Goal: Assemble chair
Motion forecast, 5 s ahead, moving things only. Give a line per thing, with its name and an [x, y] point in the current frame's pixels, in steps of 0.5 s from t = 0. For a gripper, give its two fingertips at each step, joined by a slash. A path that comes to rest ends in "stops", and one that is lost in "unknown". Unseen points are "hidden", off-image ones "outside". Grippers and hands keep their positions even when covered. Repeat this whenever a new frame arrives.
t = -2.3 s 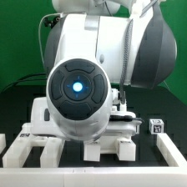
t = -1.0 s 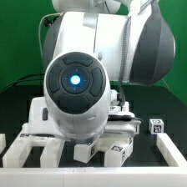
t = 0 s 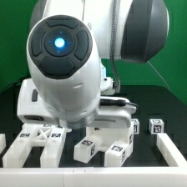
white chair backrest with legs: [38, 142] [38, 142] [38, 142] [38, 142] [38, 142] [38, 142] [37, 142] [37, 141] [38, 137] [43, 106] [49, 103]
gripper: [63, 126]/[94, 127] [55, 121]/[87, 123] [41, 107]/[74, 107] [31, 115]/[65, 114] [29, 132]/[60, 131] [35, 145]/[66, 145] [37, 147]/[67, 147] [45, 147]/[58, 147] [45, 143]/[58, 143] [49, 110]/[63, 111] [53, 108]/[67, 108]

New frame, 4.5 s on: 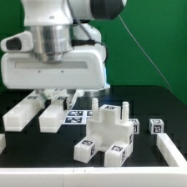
white chair backrest with legs: [43, 106] [49, 103] [72, 83] [98, 81] [109, 84] [112, 88] [115, 91] [114, 92] [112, 93] [113, 97] [113, 104]
gripper: [49, 110]/[63, 111] [53, 108]/[67, 108] [73, 79]/[87, 79] [112, 85]/[126, 86] [120, 85]/[133, 87] [120, 89]/[134, 91] [122, 93]/[135, 94] [119, 93]/[132, 95] [118, 94]/[132, 95] [118, 97]/[132, 98] [118, 105]/[131, 106]

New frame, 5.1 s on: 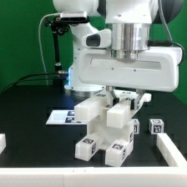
white chair backrest with legs: [113, 105] [112, 108] [111, 111] stops
gripper: [118, 107]/[131, 108] [118, 110]/[131, 111] [111, 109]/[139, 112] [109, 109]/[140, 113] [111, 108]/[141, 111] [135, 81]/[165, 83] [138, 80]/[167, 83] [147, 82]/[173, 85] [151, 88]/[175, 92] [155, 101]/[179, 107] [151, 108]/[176, 111]

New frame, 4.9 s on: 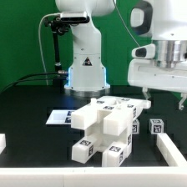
white cube nut with tags: [157, 127] [157, 127] [157, 127] [157, 127] [157, 127] [157, 128] [159, 118] [159, 96] [155, 81] [144, 77] [136, 80]
gripper: [154, 104]/[178, 108] [149, 117]/[173, 120] [151, 120]/[175, 124] [150, 124]/[174, 128] [154, 125]/[168, 128] [156, 125]/[167, 127] [156, 125]/[167, 127] [159, 88]/[170, 88] [154, 79]/[166, 79] [140, 77]/[152, 77] [135, 76]/[148, 76]

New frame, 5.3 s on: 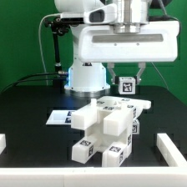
white cube nut with tags: [127, 86] [126, 93] [126, 95] [124, 98] [123, 99] [121, 100] [120, 100] [120, 100] [120, 100] [122, 100] [123, 100]
gripper: [119, 84]/[133, 84] [118, 93]/[132, 93] [119, 94]/[132, 94] [117, 97]/[130, 97] [115, 97]/[132, 98] [108, 97]/[139, 98] [104, 95]/[136, 95] [103, 95]/[135, 96] [107, 103]/[139, 104] [113, 103]/[134, 104] [117, 103]/[130, 104]

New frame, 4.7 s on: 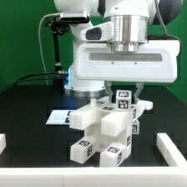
white chair backrest with legs: [111, 112] [111, 112] [111, 112] [112, 112] [117, 112] [119, 112] stops
gripper: [116, 103]/[131, 104] [117, 103]/[130, 104] [117, 103]/[130, 104] [117, 103]/[130, 104] [119, 103]/[131, 104] [116, 102]/[135, 105] [102, 88]/[134, 88] [99, 89]/[132, 87] [110, 91]/[142, 88] [115, 93]/[145, 89] [114, 98]/[144, 95]

